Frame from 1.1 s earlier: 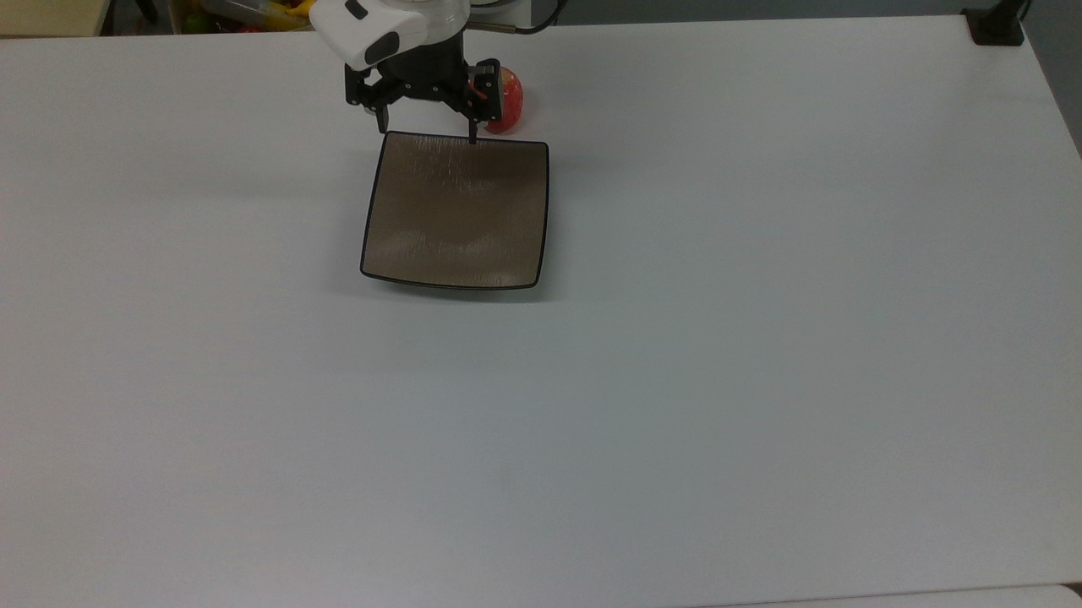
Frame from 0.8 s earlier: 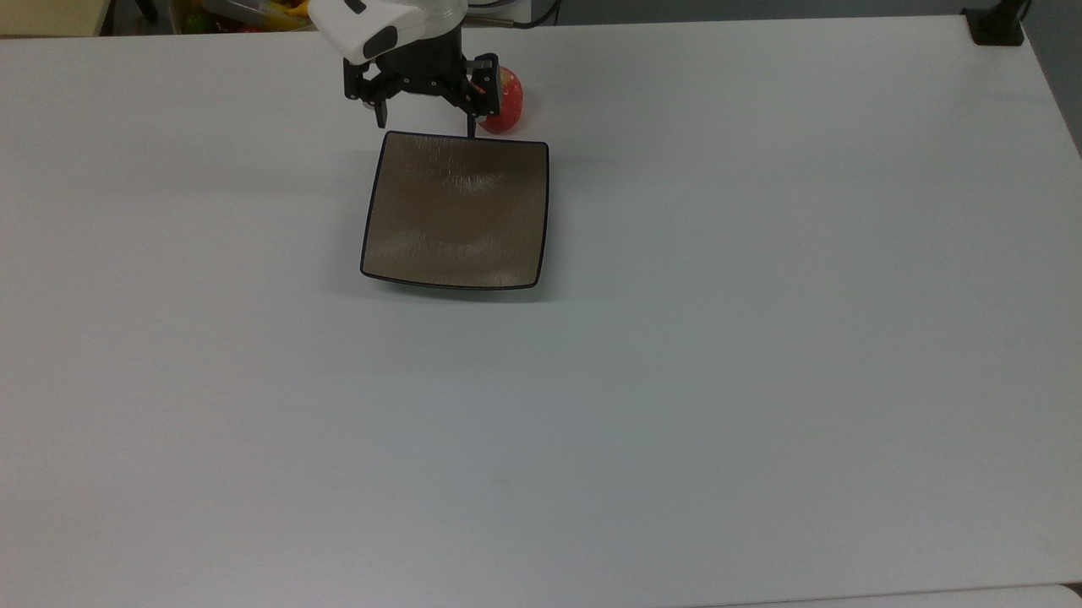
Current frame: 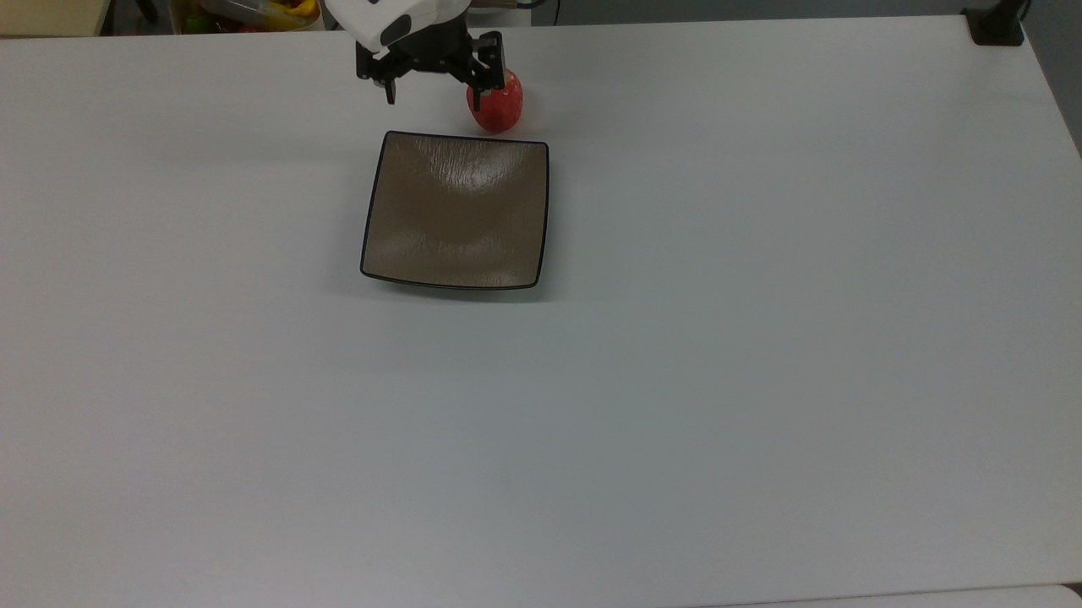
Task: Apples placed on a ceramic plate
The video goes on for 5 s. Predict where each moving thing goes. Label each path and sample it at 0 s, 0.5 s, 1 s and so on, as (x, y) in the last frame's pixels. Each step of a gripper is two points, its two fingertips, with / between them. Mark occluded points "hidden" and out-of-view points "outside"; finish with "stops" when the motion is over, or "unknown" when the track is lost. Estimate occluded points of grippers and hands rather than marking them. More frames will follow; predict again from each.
red apple: (495, 100) (495, 100) (495, 100) (496, 100) (497, 102) (498, 104) (498, 102) (480, 108) (457, 144) (461, 197) (446, 216)
gripper: (396, 98)/(472, 104) (417, 69)/(488, 72) (444, 69)/(511, 68) (462, 88)/(525, 84) (472, 95)/(519, 92) (472, 97)/(520, 93) (474, 93)/(522, 90) (452, 89)/(505, 88) (425, 132)/(480, 134) (432, 181)/(488, 182) (424, 180)/(499, 181)

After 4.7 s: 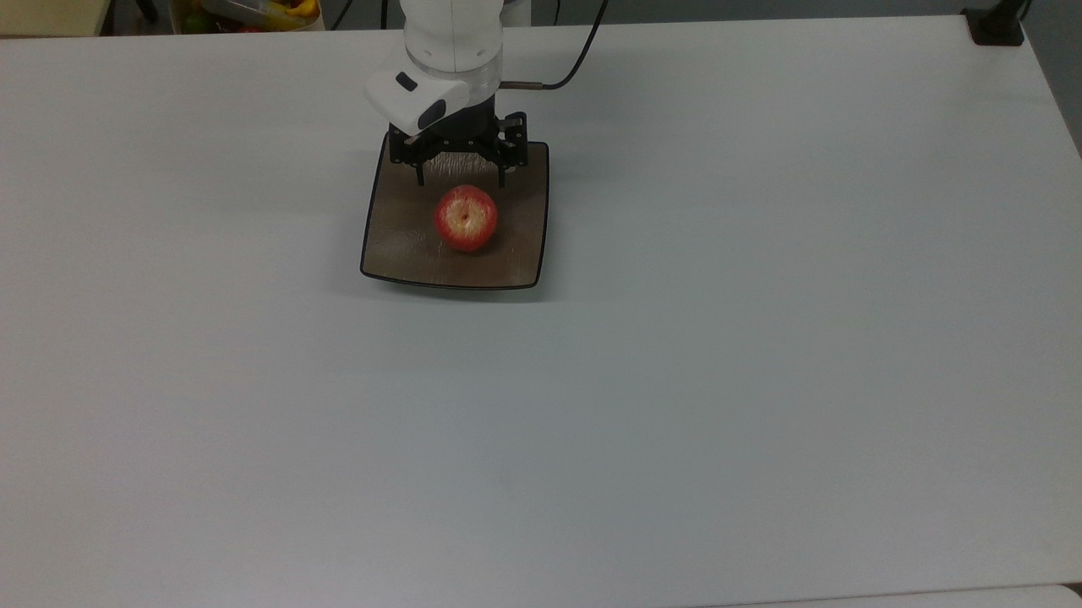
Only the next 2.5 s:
red apple: (467, 218) (430, 215) (435, 218) stops
gripper: (425, 180)/(497, 181) (423, 179)/(499, 181) (401, 131)/(480, 137) (364, 103)/(445, 118) (372, 102)/(455, 110) (388, 99)/(472, 103)

